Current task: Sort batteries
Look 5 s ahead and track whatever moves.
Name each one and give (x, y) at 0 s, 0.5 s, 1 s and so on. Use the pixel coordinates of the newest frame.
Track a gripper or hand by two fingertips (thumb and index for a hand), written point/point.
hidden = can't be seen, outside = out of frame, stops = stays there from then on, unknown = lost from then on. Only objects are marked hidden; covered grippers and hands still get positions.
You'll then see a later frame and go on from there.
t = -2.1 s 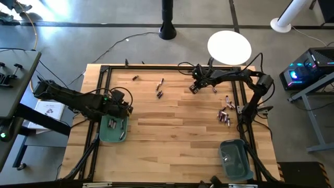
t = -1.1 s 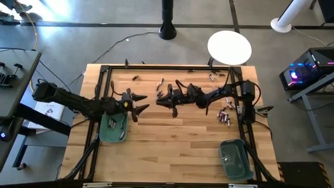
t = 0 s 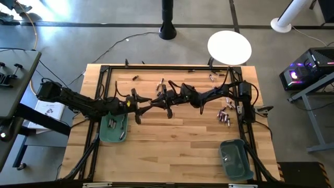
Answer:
dark cylindrical battery: (150, 103) (150, 103) (150, 103) (150, 103) (149, 105) hidden hidden hidden hidden hidden (124, 128)
robot's left gripper: (152, 100)/(154, 106) (153, 103)/(153, 105) (153, 104)/(153, 105) (153, 104)/(153, 105) (151, 105)/(151, 106) (135, 109)/(135, 110) (120, 122)/(120, 122) (119, 123)/(120, 123) (117, 124)/(118, 124) (116, 124)/(119, 125) (117, 121)/(123, 123)
robot's right gripper: (151, 104)/(151, 103) (151, 104)/(151, 104) (151, 105)/(151, 103) (152, 106)/(151, 102) (154, 98)/(153, 91) (155, 94)/(155, 87) (155, 96)/(155, 89) (155, 99)/(154, 92) (169, 86)/(171, 79) (187, 81)/(191, 75) (199, 82)/(205, 77)

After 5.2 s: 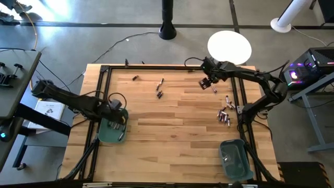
silver-tipped battery: (214, 89) (214, 89) hidden hidden (164, 95) (165, 96) (164, 96) (162, 96) stops
robot's left gripper: (121, 117)/(126, 120) (125, 106)/(129, 110) (125, 105)/(129, 109) (129, 99)/(133, 104) (143, 96)/(147, 102) (151, 92)/(155, 99) (148, 91)/(151, 97) (149, 90)/(151, 98) (149, 92)/(151, 99) (154, 94)/(156, 101) (159, 95)/(160, 102)
robot's right gripper: (207, 83)/(213, 79) (211, 92)/(217, 89) (210, 94)/(213, 93) (203, 94)/(203, 94) (167, 96)/(167, 95) (166, 100)/(166, 99) (166, 100)/(166, 99) (164, 97)/(164, 97) (162, 97)/(163, 96) stops

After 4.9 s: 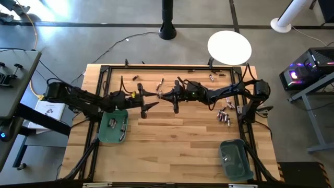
robot's left gripper: (158, 95)/(159, 102) (158, 92)/(160, 99) (161, 94)/(162, 99) (163, 95)/(164, 99) (163, 98)/(164, 99) (149, 96)/(149, 98) (122, 122)/(123, 123) (117, 130)/(119, 130) (117, 127)/(119, 127) (118, 125)/(119, 125) (114, 122)/(120, 124)
robot's right gripper: (161, 98)/(161, 97) (160, 99)/(160, 98) (160, 99)/(160, 98) (160, 100)/(160, 99) (161, 102)/(161, 99) (166, 95)/(168, 89) (165, 95)/(166, 89) stops

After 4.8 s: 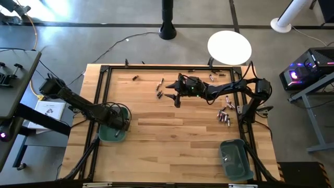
dark teal plastic bin: (235, 160) (235, 160) (235, 160) (235, 160) (236, 157) (236, 155) stops
robot's left gripper: (117, 125)/(120, 126) (117, 114)/(123, 116) (136, 94)/(141, 99) (141, 87)/(146, 91) (143, 86)/(147, 92) (145, 90)/(148, 96) (145, 90)/(148, 96) (145, 81)/(149, 86) stops
robot's right gripper: (164, 95)/(165, 88) (173, 87)/(176, 80) (199, 84)/(204, 81) (207, 80)/(214, 78) (208, 79)/(215, 77) (207, 81)/(212, 80) (205, 82)/(209, 81) (205, 78)/(207, 73) (213, 81)/(212, 75) (211, 80)/(209, 75) (209, 78)/(208, 78)

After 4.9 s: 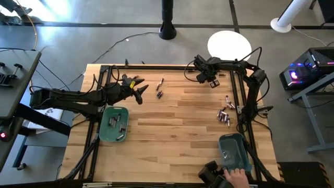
silver and purple battery: hidden hidden (208, 83) (209, 85) hidden hidden hidden (164, 85) (159, 87) stops
human hand: (225, 170)/(232, 170) (220, 177)/(227, 177) (218, 182)/(225, 184) outside outside outside outside outside outside outside outside
robot's left gripper: (145, 80)/(149, 85) (145, 79)/(148, 84) (145, 79)/(148, 84) (145, 80)/(148, 85) (145, 80)/(148, 85) (144, 81)/(148, 86) (149, 84)/(152, 90) (159, 84)/(162, 91) (160, 86)/(161, 93) (159, 88)/(160, 92) (159, 89)/(159, 90)
robot's right gripper: (210, 79)/(209, 77) (202, 80)/(202, 80) (190, 77)/(190, 77) (206, 85)/(206, 85) (211, 92)/(210, 87) (205, 92)/(205, 91) (172, 81)/(172, 80) (161, 87)/(161, 86) (158, 88)/(158, 88) stops

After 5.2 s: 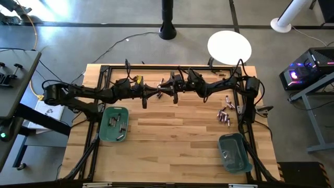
silver and purple battery: (158, 89) (142, 100) hidden hidden hidden hidden hidden (116, 124) stops
robot's left gripper: (159, 90)/(159, 91) (142, 100)/(142, 101) (122, 124)/(122, 124) (115, 127)/(116, 127) (115, 128)/(116, 128) (115, 127)/(117, 128) (115, 127)/(120, 128) (131, 103)/(135, 106) (135, 87)/(139, 91) (138, 88)/(142, 92) (138, 88)/(142, 92)
robot's right gripper: (158, 89)/(158, 86) (162, 81)/(162, 75) (163, 80)/(163, 74) (162, 82)/(162, 76) (162, 82)/(162, 76) (163, 82)/(163, 77) (170, 78)/(172, 72) (194, 89)/(197, 84) (218, 98)/(224, 95) (222, 100)/(228, 97) (224, 104)/(230, 101)

